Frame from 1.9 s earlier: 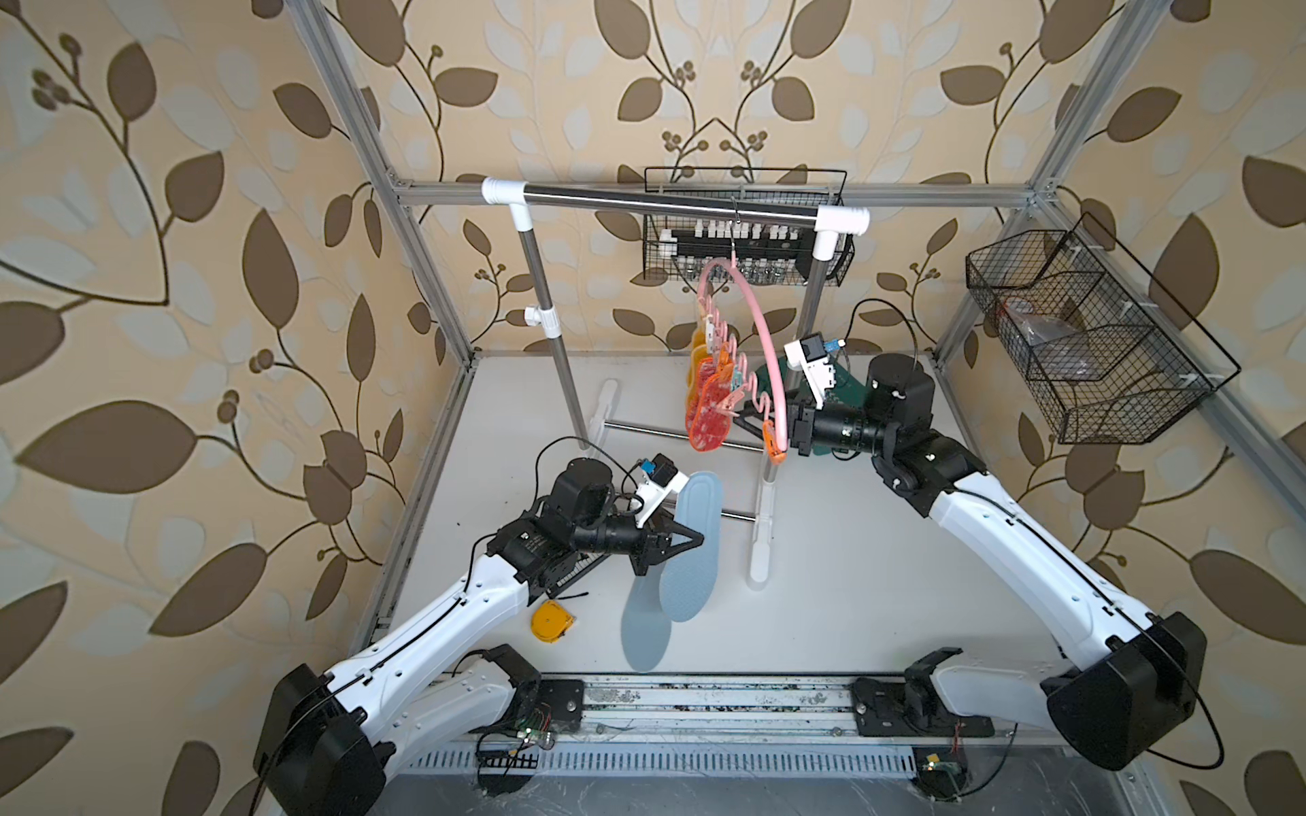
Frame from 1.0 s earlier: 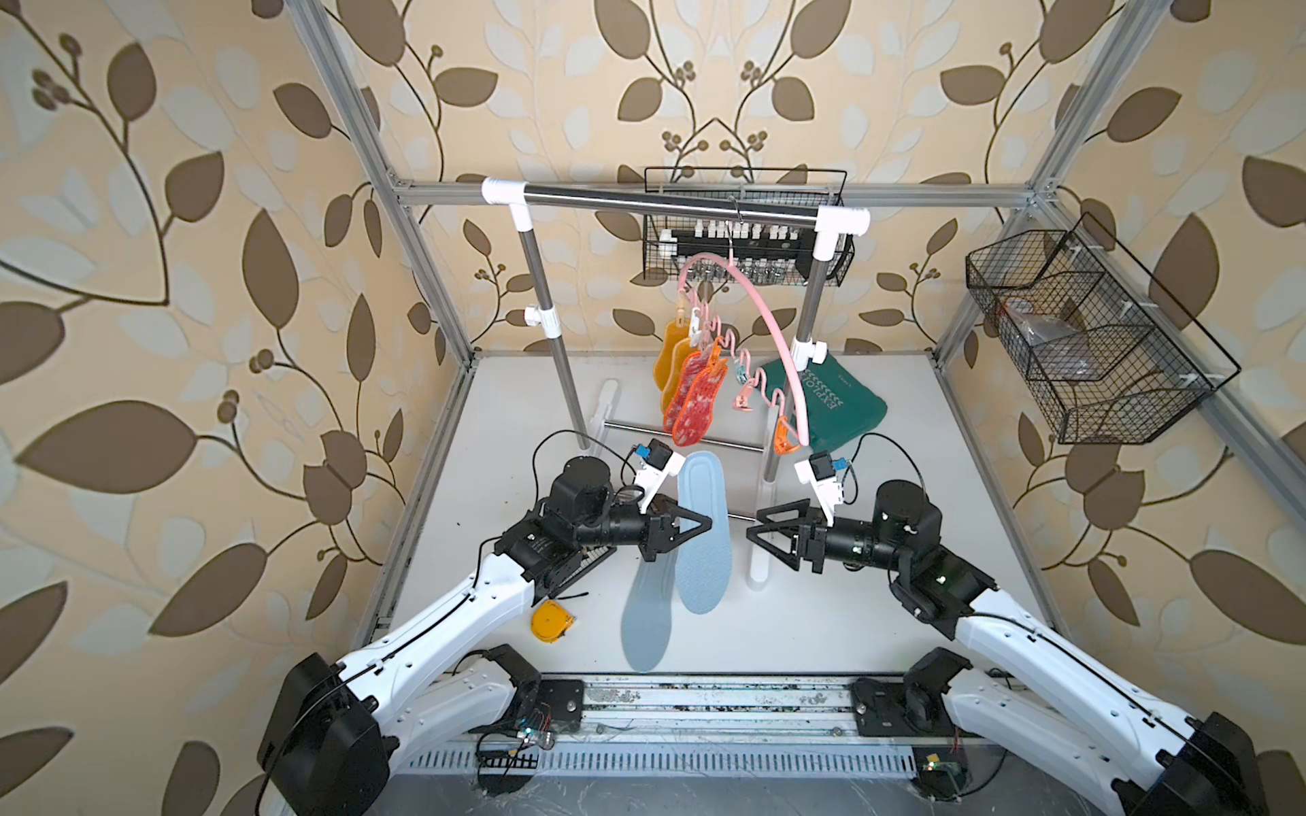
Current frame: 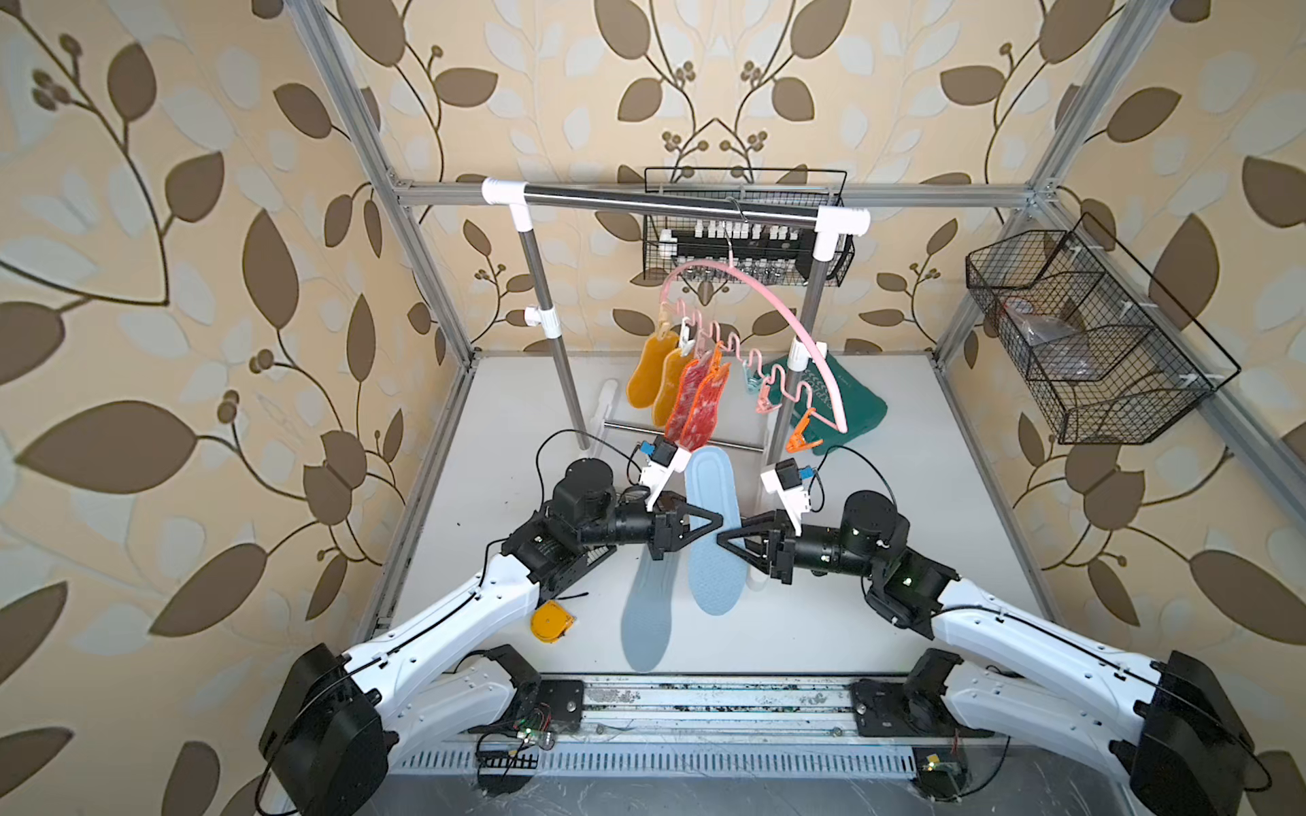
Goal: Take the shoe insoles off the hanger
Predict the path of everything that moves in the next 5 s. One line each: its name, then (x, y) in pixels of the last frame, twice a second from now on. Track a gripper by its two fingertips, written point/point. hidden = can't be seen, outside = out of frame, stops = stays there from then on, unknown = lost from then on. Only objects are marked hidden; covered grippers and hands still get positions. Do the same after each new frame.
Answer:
blue-grey insole: (714, 532) (712, 546) (716, 579) (706, 595) (692, 596) stops
red patterned insole: (686, 396) (699, 398) (694, 406) (703, 403) (702, 404) (702, 403) (710, 405) (705, 400) (711, 404) (712, 403) (724, 402)
pink clip hanger: (755, 341) (757, 340) (753, 343) (753, 344) (749, 346) (743, 348) (738, 349) (728, 351) (727, 351) (720, 353) (716, 353)
robot's left gripper: (720, 517)/(722, 520) (707, 511)/(719, 524) (626, 493)/(674, 504) (571, 497)/(626, 499) (561, 500)/(615, 502) (557, 499)/(612, 500) (559, 498)/(614, 500) (563, 498)/(617, 501) (565, 497)/(619, 501) (573, 498)/(627, 505) (594, 491)/(645, 505)
robot's right gripper: (718, 539)/(720, 533) (715, 545)/(716, 544) (721, 582)/(722, 582) (709, 597)/(710, 597) (697, 597)/(698, 597) (689, 590)/(690, 591) (695, 588)/(697, 589) (692, 593)/(699, 595) (700, 595)/(720, 598) (725, 557)/(747, 554) (773, 535)/(808, 522)

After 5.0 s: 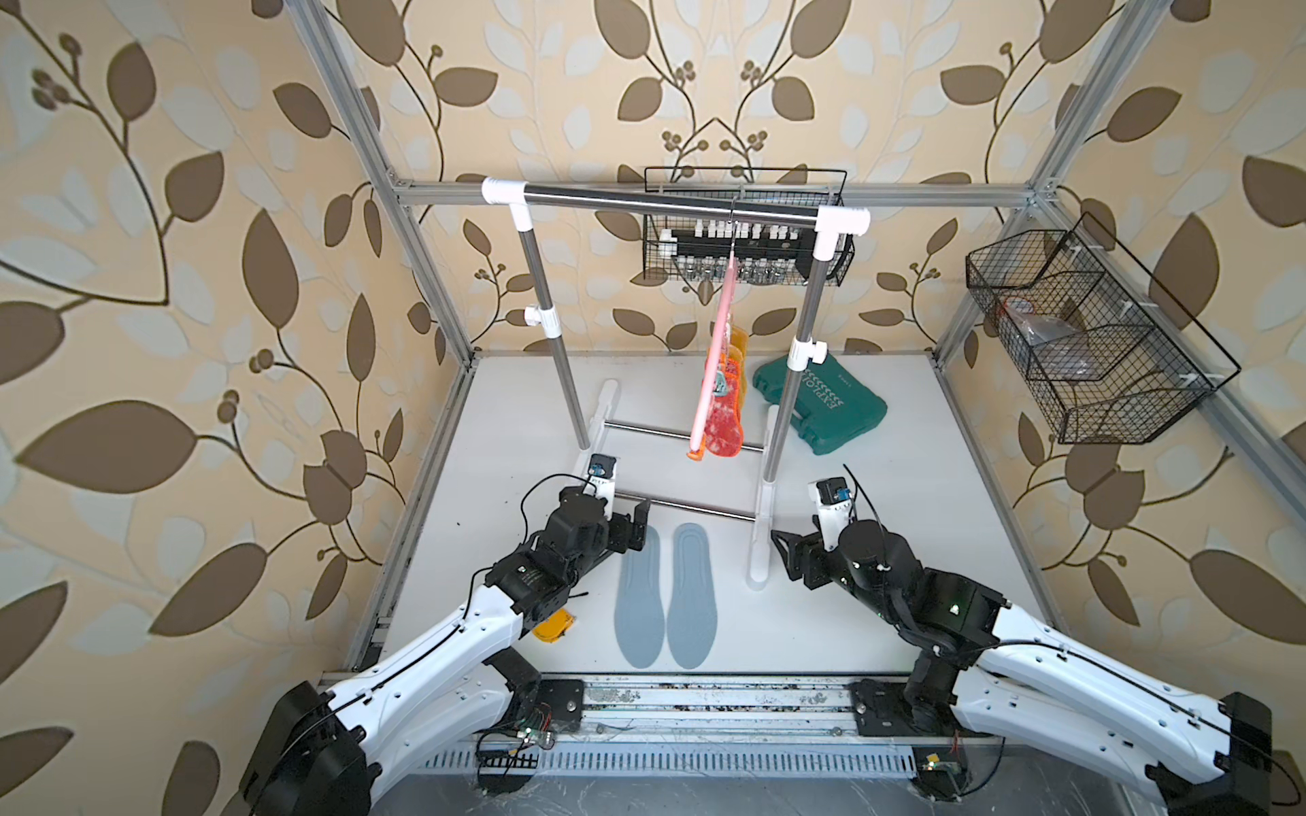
pink clip hanger: (716, 353) (709, 351) (704, 348) (698, 345) (692, 341) stops
robot's left gripper: (595, 489)/(646, 503) (629, 468)/(676, 489) (649, 449)/(689, 471) (676, 440)/(707, 468) (666, 413)/(697, 443) (686, 401)/(709, 436) (704, 409)/(718, 446) (709, 413)/(721, 449) (717, 413)/(728, 445) (718, 418)/(725, 434) (706, 428)/(715, 445)
robot's right gripper: (773, 535)/(813, 521) (800, 547)/(851, 533) (794, 557)/(841, 539) (790, 558)/(837, 538) (788, 558)/(835, 538) stops

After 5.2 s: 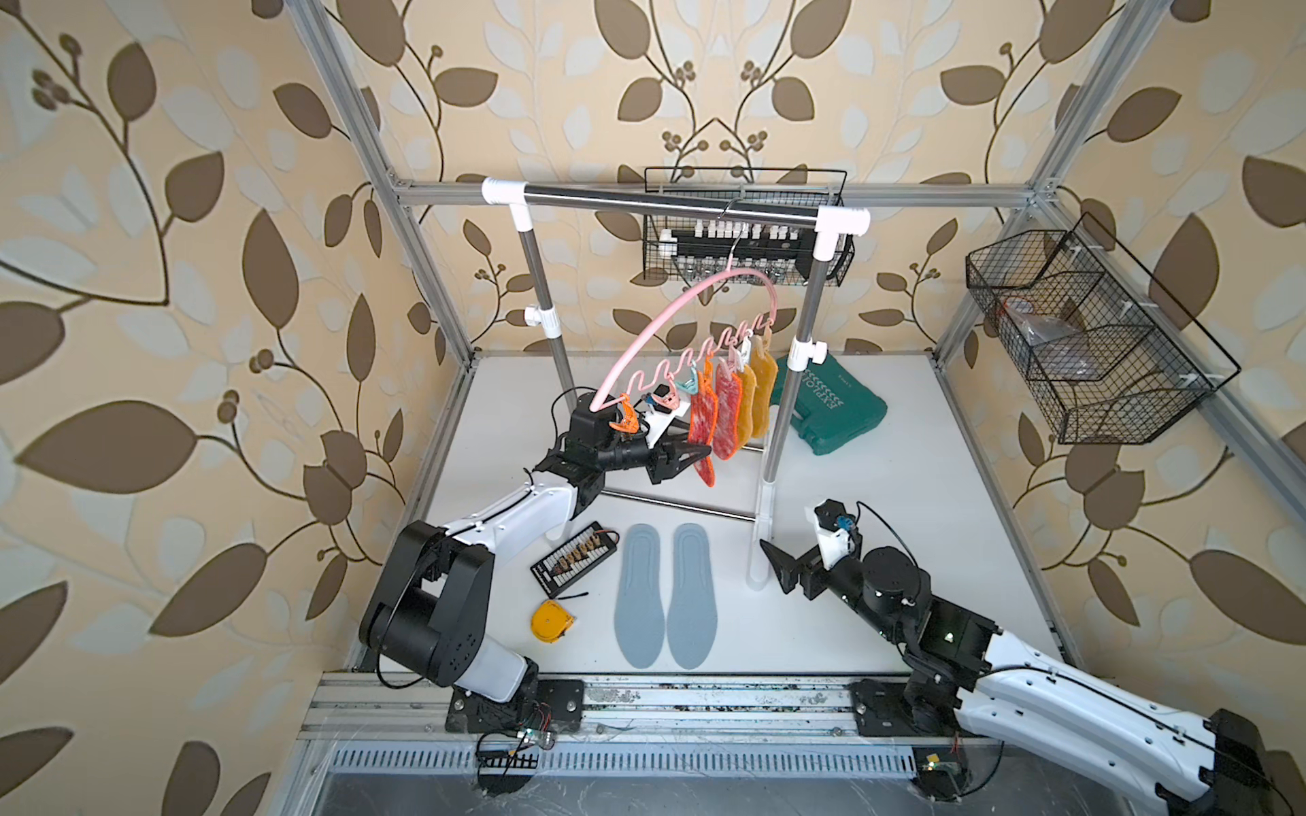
red patterned insole: (704, 422) (698, 440) (692, 448) (692, 448) (700, 457) (704, 471) stops
pink clip hanger: (690, 339) (700, 346) (716, 354) (728, 357) (751, 353) (737, 359) (737, 359) (737, 357) (720, 355) (738, 357) (740, 355)
robot's left gripper: (701, 432)/(710, 450) (692, 441)/(702, 459) (690, 443)/(700, 462) (687, 441)/(702, 468) (685, 454)/(700, 486) (705, 488)/(711, 504) stops
robot's right gripper: (762, 543)/(806, 512) (702, 514)/(738, 468) (686, 494)/(702, 471) (691, 480)/(692, 479) (702, 494)/(703, 492) (709, 505)/(709, 504) (712, 507)/(714, 501) (729, 473)/(736, 459) (749, 413)/(759, 394) (736, 409)/(740, 392) (730, 408)/(730, 390)

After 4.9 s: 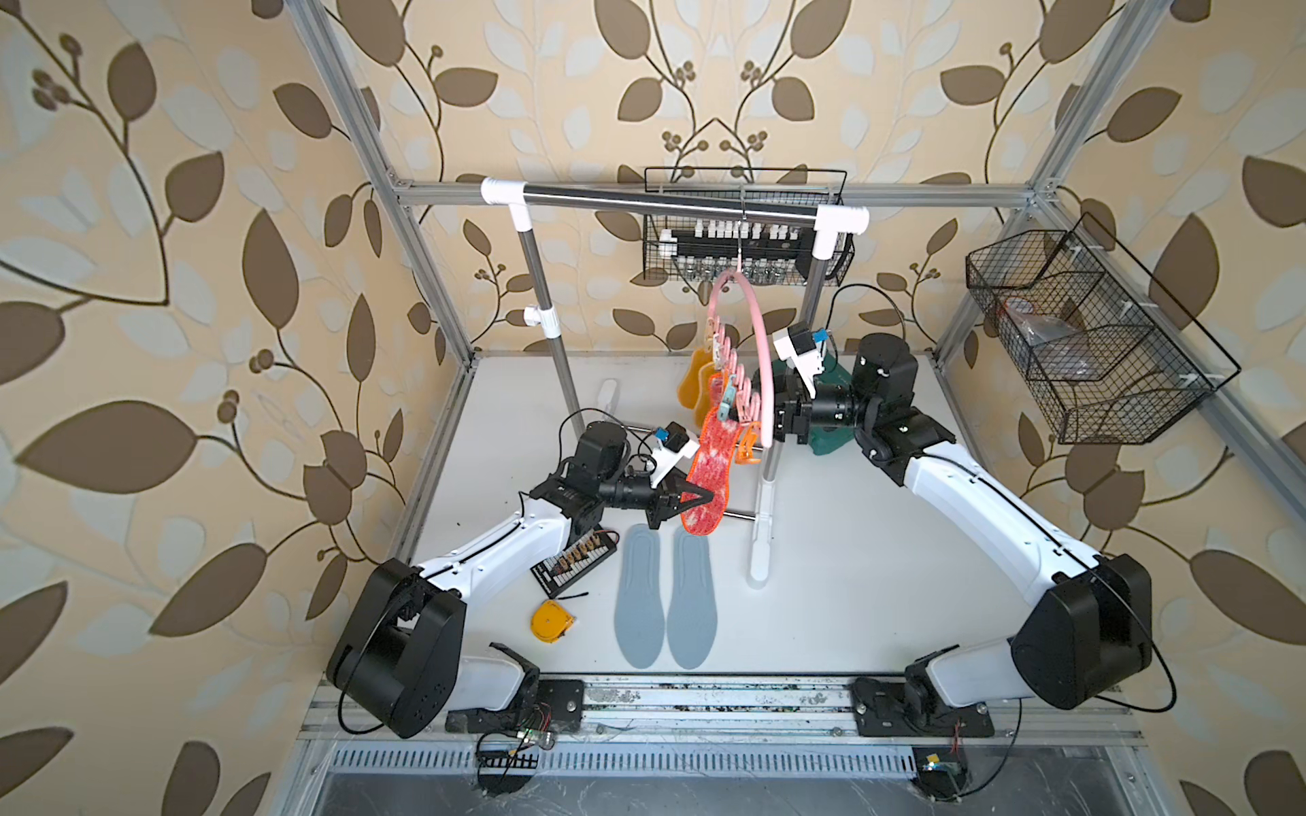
red patterned insole: (708, 471) (710, 471) (708, 476) (706, 481) (708, 483) (711, 485) (731, 501) (747, 514) (757, 521) (769, 534) (780, 555)
pink clip hanger: (741, 355) (739, 353) (730, 349) (722, 346) (717, 344) (712, 343) stops
robot's left gripper: (711, 495)/(712, 497) (713, 495)/(714, 497) (712, 500)/(713, 502) (705, 506)/(706, 508) (699, 509)/(700, 511) (703, 507)/(704, 508) (730, 526)/(731, 529) (742, 535)/(743, 539) (748, 540)/(750, 549) (726, 502)/(749, 552) (664, 486)/(705, 521)
robot's right gripper: (731, 411)/(732, 393) (727, 405)/(725, 390) (726, 402)/(725, 394) (723, 403)/(723, 390) (735, 415)/(741, 403) (758, 454)/(768, 442) (751, 489)/(762, 470) (742, 516)/(749, 499) (743, 510)/(744, 509) (758, 526)/(759, 525) (795, 538)/(796, 538)

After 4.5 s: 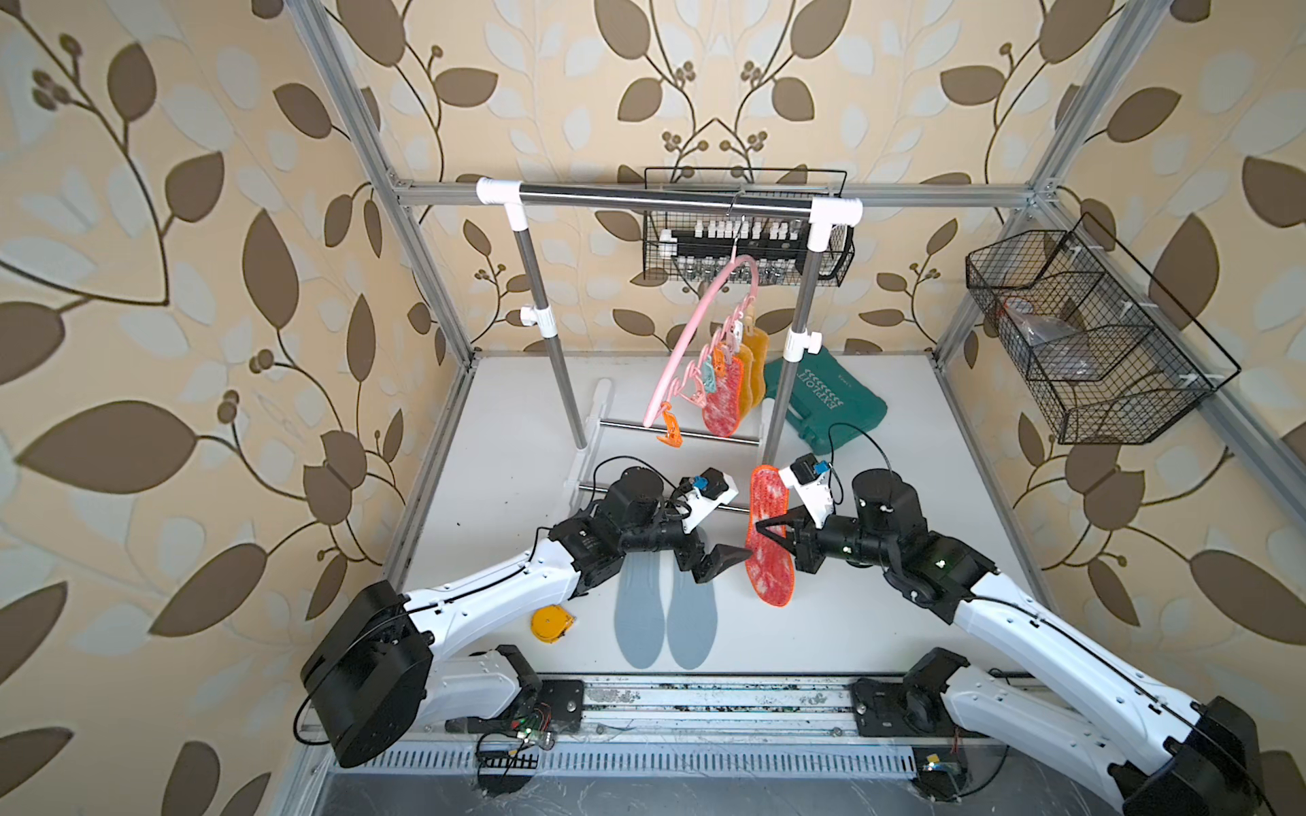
red patterned insole: (769, 534) (780, 555) (786, 571) (772, 557) (760, 545) (763, 559) (765, 577) stops
red patterned insole: (722, 394) (719, 386) (719, 385) (708, 398) (697, 379) (700, 396) (688, 381) (689, 382) stops
pink clip hanger: (704, 339) (704, 339) (705, 339) (688, 334) (675, 328) (680, 330) (675, 330) (679, 331) stops
metal and white garment rack: (673, 361) (673, 361) (672, 360) (660, 356) (646, 352) stops
robot's left gripper: (726, 502)/(749, 552) (664, 486)/(705, 521) (640, 483)/(686, 510) (636, 482)/(682, 509) (636, 482)/(682, 509) (636, 482)/(683, 508) (636, 482)/(683, 509) (636, 482)/(683, 509) (637, 481)/(684, 507) (637, 483)/(684, 509) (647, 487)/(693, 516)
robot's right gripper: (758, 526)/(759, 525) (795, 538)/(796, 538) (778, 560)/(779, 560) (763, 540)/(764, 541) (748, 527)/(749, 528) (753, 544)/(755, 544) (752, 563)/(757, 563) (755, 570)/(763, 571) (746, 571)/(765, 573) (767, 558)/(808, 559) (805, 513)/(853, 508)

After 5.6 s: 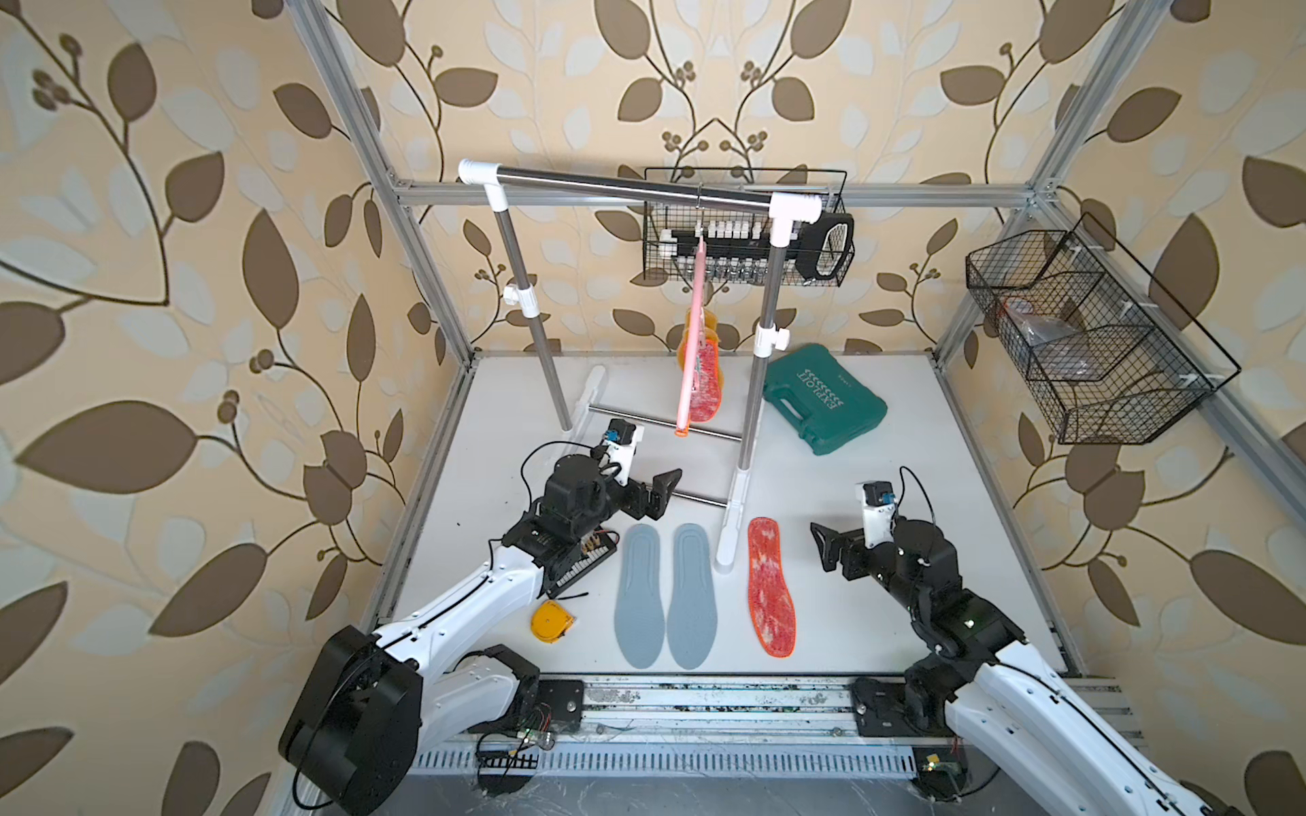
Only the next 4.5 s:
red patterned insole: (700, 381) (691, 388) (702, 386) (688, 386) (698, 388) (708, 393) (722, 384) (720, 398) (706, 406) (696, 423)
pink clip hanger: (694, 335) (693, 335) (694, 335) (694, 335) (694, 335) (691, 335) (690, 335) (675, 330) stops
robot's left gripper: (634, 450)/(678, 472) (651, 424)/(686, 450) (656, 394)/(686, 423) (667, 384)/(692, 415) (688, 390)/(704, 415) (700, 396)/(712, 418) (720, 403)/(732, 424) (724, 407)/(729, 415) (714, 431)/(715, 432) (701, 451)/(702, 453)
robot's right gripper: (813, 526)/(862, 514) (822, 515)/(873, 505) (823, 514)/(874, 504) (826, 514)/(877, 504) (825, 515)/(875, 505) (819, 519)/(869, 507) (817, 520)/(867, 507) (816, 521)/(865, 508) (811, 520)/(859, 508) (793, 500)/(831, 476)

